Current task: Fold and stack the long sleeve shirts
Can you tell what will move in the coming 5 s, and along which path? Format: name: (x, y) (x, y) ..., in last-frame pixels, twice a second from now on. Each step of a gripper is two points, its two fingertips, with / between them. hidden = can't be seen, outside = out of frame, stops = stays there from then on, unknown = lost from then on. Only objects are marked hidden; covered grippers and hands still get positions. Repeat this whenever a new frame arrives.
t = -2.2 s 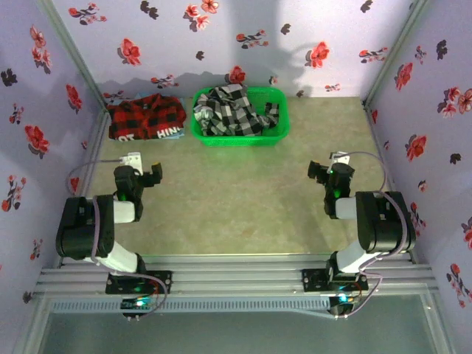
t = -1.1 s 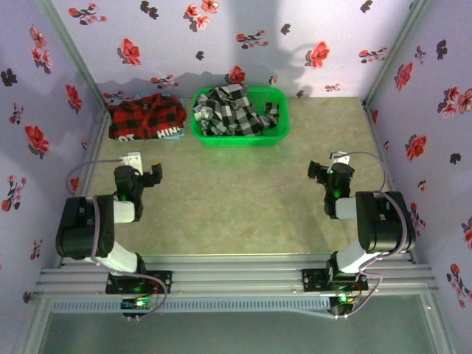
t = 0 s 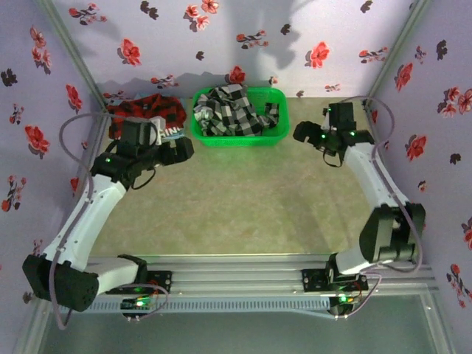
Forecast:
black and white checked shirt: (232, 113) (232, 113) (232, 118) (237, 155) (242, 170) (214, 118) (178, 97) (184, 166) (205, 192) (213, 192) (214, 192)
green plastic basket: (240, 117) (240, 117) (240, 121) (243, 156) (248, 171) (260, 164) (302, 146) (347, 131) (355, 125) stops
robot's left gripper: (165, 152)/(190, 146) (179, 171)/(204, 165) (180, 148)/(208, 143) (205, 147)/(231, 150) (226, 176)/(236, 178) (214, 121)/(217, 121) (145, 91)/(148, 91) (173, 165)/(176, 165) (188, 166)/(204, 166) (150, 156)/(175, 146) (166, 222)/(181, 213)
robot's right gripper: (299, 133)/(320, 143) (285, 129)/(296, 136) (280, 133)/(283, 135) (287, 182)/(289, 184) (294, 202)/(296, 205) (292, 194)/(294, 197) (320, 184)/(321, 187) (342, 170)/(341, 173) (343, 152)/(340, 167) (338, 136)/(346, 160) (244, 192)/(267, 193)

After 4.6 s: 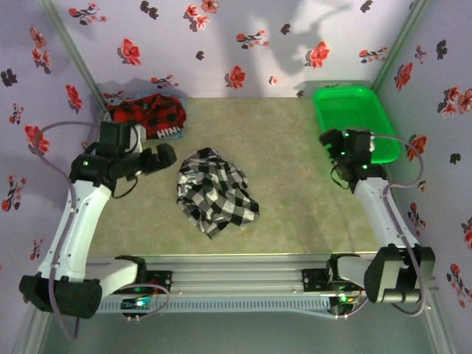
black and white checked shirt: (214, 192) (214, 192) (213, 192) (212, 190) (211, 189) (212, 187) (218, 165) (206, 124) (206, 138) (212, 161) (219, 172)
robot's left gripper: (147, 167)/(173, 156) (172, 226)/(187, 218) (193, 227)/(205, 222) (193, 218)/(193, 218) (193, 206)/(206, 201) (201, 208)/(210, 201) (177, 155)/(179, 154) (122, 84)/(124, 84) (124, 89)/(127, 88) (120, 122)/(122, 122) (145, 136)/(148, 135)
robot's right gripper: (326, 138)/(339, 161) (235, 210)/(257, 206) (235, 226)/(250, 219) (247, 210)/(248, 210) (252, 191)/(253, 191) (250, 191)/(250, 191) (266, 159)/(267, 159) (297, 102)/(298, 102) (299, 119)/(300, 119) (302, 150)/(303, 150) (297, 144)/(298, 144)

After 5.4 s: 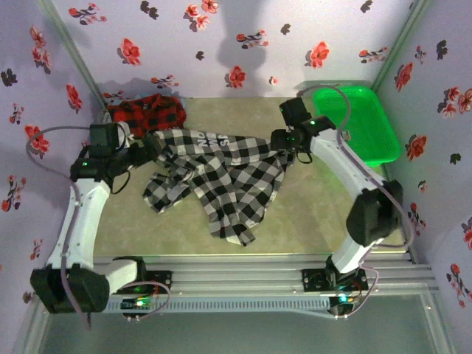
black and white checked shirt: (218, 176) (218, 176) (218, 176) (219, 176) (220, 172) (220, 167) (221, 163) stops
robot's left gripper: (133, 159)/(157, 146) (190, 222)/(213, 217) (210, 232)/(232, 228) (227, 225)/(230, 225) (219, 156)/(219, 156) (204, 54)/(205, 53) (166, 69)/(169, 49) (127, 94)/(146, 79) (156, 216)/(182, 207) (158, 216)/(177, 210) (163, 204)/(165, 204)
robot's right gripper: (278, 144)/(299, 145) (267, 201)/(287, 206) (251, 206)/(269, 212) (257, 210)/(266, 214) (267, 215)/(268, 215) (285, 224)/(286, 225) (288, 228)/(289, 228) (286, 217)/(297, 222) (278, 226)/(292, 231) (272, 229)/(285, 235) (290, 218)/(291, 219)

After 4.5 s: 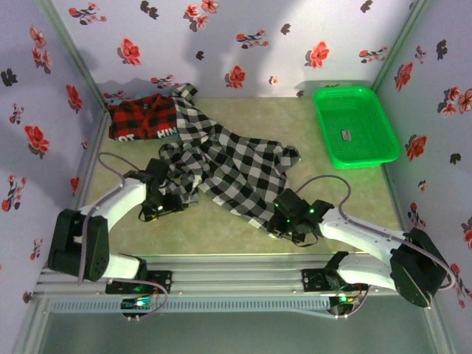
black and white checked shirt: (223, 167) (224, 164) (225, 162) (222, 172) (220, 182) (219, 186) (219, 186) (219, 186) (220, 184) (226, 170) (226, 169)
robot's left gripper: (158, 217)/(178, 211) (163, 206)/(165, 206) (160, 179)/(160, 178) (160, 242)/(166, 234) (155, 197)/(176, 179) (169, 187)/(179, 181) (169, 190)/(178, 185) (169, 189)/(177, 184) (170, 186)/(178, 181) (170, 170)/(180, 163) (144, 151)/(165, 137)
robot's right gripper: (272, 229)/(285, 235) (289, 220)/(290, 220) (300, 195)/(301, 195) (307, 205)/(309, 206) (302, 175)/(319, 181) (283, 160)/(294, 165) (281, 157)/(288, 159) (276, 153)/(286, 155) (289, 154)/(290, 154) (307, 107)/(309, 108) (297, 133)/(314, 139)

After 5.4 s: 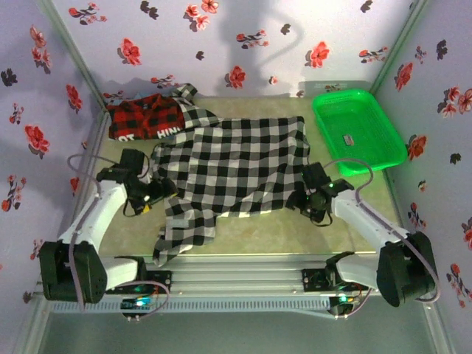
robot's left gripper: (152, 206)/(173, 193) (167, 216)/(183, 204) (176, 204)/(178, 202) (169, 199)/(172, 197) (159, 198)/(174, 187) (156, 214)/(172, 201) (164, 233)/(182, 220) (164, 240)/(181, 230) (159, 251)/(178, 242) (162, 251)/(177, 244) (174, 240)/(175, 240)
robot's right gripper: (292, 206)/(307, 214) (294, 196)/(303, 202) (296, 181)/(297, 181) (302, 191)/(303, 191) (290, 169)/(303, 174) (284, 201)/(300, 208) (278, 211)/(294, 219) (289, 211)/(305, 221) (291, 211)/(307, 220) (291, 212)/(307, 221) (292, 208)/(306, 217)

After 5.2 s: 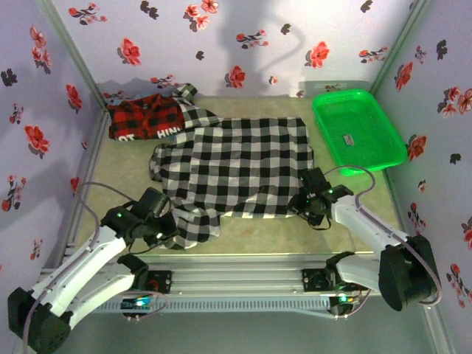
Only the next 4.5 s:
black and white checked shirt: (229, 170) (229, 170) (228, 168) (227, 161) (227, 155) stops
robot's left gripper: (174, 234)/(175, 233) (171, 230)/(172, 230) (169, 224)/(169, 224) (164, 203)/(165, 203) (163, 188)/(164, 188) (163, 183)/(164, 183) (165, 180)/(165, 180) (168, 168)/(168, 168) (163, 171)/(175, 162) (135, 184)/(156, 166)
robot's right gripper: (292, 209)/(304, 217) (292, 210)/(299, 214) (298, 200)/(298, 200) (299, 192)/(299, 192) (301, 180)/(301, 181) (298, 174)/(299, 174) (295, 167)/(305, 170) (296, 170)/(312, 176) (290, 173)/(298, 177) (286, 160)/(299, 165)

